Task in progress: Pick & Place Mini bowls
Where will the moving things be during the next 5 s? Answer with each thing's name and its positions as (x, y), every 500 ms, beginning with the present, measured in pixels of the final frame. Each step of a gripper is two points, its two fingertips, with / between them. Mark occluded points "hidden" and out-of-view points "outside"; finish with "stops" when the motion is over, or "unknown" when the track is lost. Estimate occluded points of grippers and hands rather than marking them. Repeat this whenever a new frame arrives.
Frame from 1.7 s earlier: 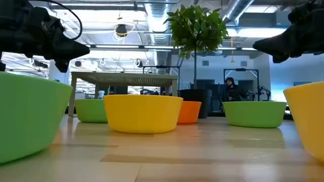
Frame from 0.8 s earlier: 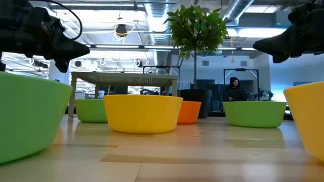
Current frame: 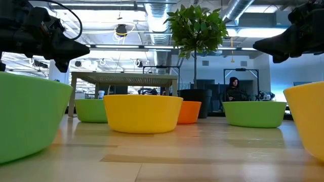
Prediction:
robot's left gripper: (89, 52)/(88, 50) (89, 52)/(88, 50) (89, 52)/(88, 50) (89, 52)/(88, 50) (89, 52)/(88, 50) (89, 51)/(88, 49) (89, 50)/(89, 48) (90, 47)/(90, 44) (91, 4)/(90, 0) (119, 16)/(118, 14) (110, 41)/(108, 37)
robot's right gripper: (255, 45)/(253, 47) (255, 45)/(253, 47) (255, 45)/(253, 47) (255, 45)/(253, 47) (255, 45)/(253, 47) (255, 45)/(253, 47) (255, 45)/(253, 47) (255, 45)/(253, 47) (255, 42)/(253, 44) (256, 22)/(254, 25) (255, 19)/(254, 23)

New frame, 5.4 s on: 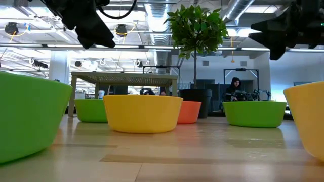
green mini bowl: (100, 111) (100, 111) (100, 111) (100, 111) (94, 110) (100, 97) (115, 57) (125, 24) (117, 45) (106, 63) (105, 67)
robot's left gripper: (114, 45)/(112, 39) (110, 59)/(108, 52) (109, 92)/(108, 91) (101, 101)/(100, 102) (94, 108)/(93, 109) (97, 106)/(97, 106) (120, 41)/(120, 41) outside (122, 40)/(122, 40) (111, 60)/(111, 60) (110, 70)/(111, 70)
robot's right gripper: (250, 28)/(247, 35) (254, 14)/(248, 24) (255, 10)/(250, 19) (257, 2)/(252, 11) (258, 0)/(253, 8) outside/(254, 6) outside/(254, 7) (257, 1)/(253, 9) (257, 2)/(253, 9) (257, 2)/(253, 9) (256, 4)/(251, 12)

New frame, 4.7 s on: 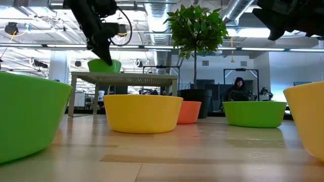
yellow mini bowl: (143, 114) (143, 114) (143, 114) (143, 114) (142, 113) (149, 108) (145, 84) (136, 55) (135, 44) (139, 47) (143, 49)
robot's left gripper: (110, 65)/(111, 65) (113, 57)/(114, 57) (123, 17)/(121, 11) (112, 41)/(109, 36) (115, 36)/(112, 32) (116, 34)/(113, 30) (117, 33)/(114, 28) (120, 29)/(117, 24) (120, 27)/(118, 22) (124, 20)/(122, 15) (127, 9)/(126, 1)
robot's right gripper: (257, 3)/(252, 10) (247, 11)/(243, 19) (212, 37)/(205, 43) (181, 55)/(170, 63) (170, 106)/(159, 105) (167, 103)/(166, 103) (147, 59)/(147, 59) (145, 41)/(145, 41) (147, 23)/(146, 23) (148, 31)/(148, 31) (146, 33)/(146, 33)

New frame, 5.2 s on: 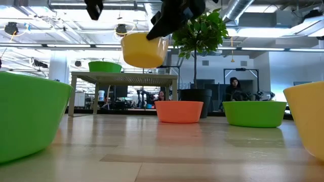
yellow mini bowl: (145, 50) (149, 57) (143, 49) (142, 59) (139, 67) stops
robot's left gripper: outside (113, 1)/(113, 0) (115, 5)/(115, 4) (116, 3)/(116, 3) (118, 5)/(118, 5) (118, 5)/(118, 5) (118, 5)/(118, 5) (117, 2)/(117, 2) (116, 0)/outside outside outside
robot's right gripper: (147, 37)/(147, 37) (149, 47)/(148, 47) (140, 39)/(140, 39) (136, 52)/(136, 52) (134, 66)/(134, 66) (132, 65)/(133, 65) (138, 27)/(137, 28) outside (287, 47)/(285, 51) outside outside

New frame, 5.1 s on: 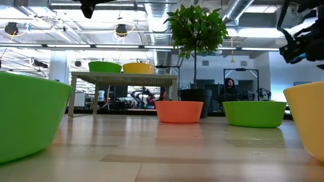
orange mini bowl: hidden hidden (265, 50) (197, 51) (175, 65) (175, 70) (172, 70) (169, 71) stops
robot's left gripper: outside outside outside outside (117, 6)/(117, 5) (119, 3)/(119, 2) (120, 2)/(120, 2) (120, 2)/(120, 2) (120, 2)/(120, 2) (122, 4)/(121, 3) (119, 6)/(119, 5)
robot's right gripper: outside outside (296, 49)/(296, 49) (179, 43)/(179, 43) (172, 65)/(172, 65) (173, 70)/(173, 70) (165, 69)/(165, 69) (162, 68)/(163, 68) (157, 52)/(157, 51) (172, 20)/(172, 20) (207, 48)/(207, 49)

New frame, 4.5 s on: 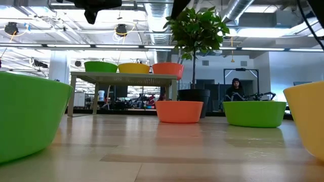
yellow mini bowl: hidden hidden hidden hidden hidden hidden hidden hidden (149, 44) (138, 55) (133, 60)
robot's left gripper: (122, 4)/(121, 3) (119, 6)/(119, 5) (131, 17)/(131, 17) (76, 42)/(76, 35) (32, 93)/(30, 90) (44, 102)/(43, 101) (98, 49)/(98, 49) (146, 33)/(146, 33) (142, 32)/(142, 32) (133, 52)/(133, 52) (133, 53)/(133, 53)
robot's right gripper: (172, 20)/(172, 20) (207, 48)/(207, 49) (206, 51)/(206, 51) (210, 53)/(210, 54) (207, 54)/(207, 54) (207, 54)/(207, 54) (206, 53)/(206, 53) (204, 50)/(204, 50) (206, 54)/(206, 54) stops

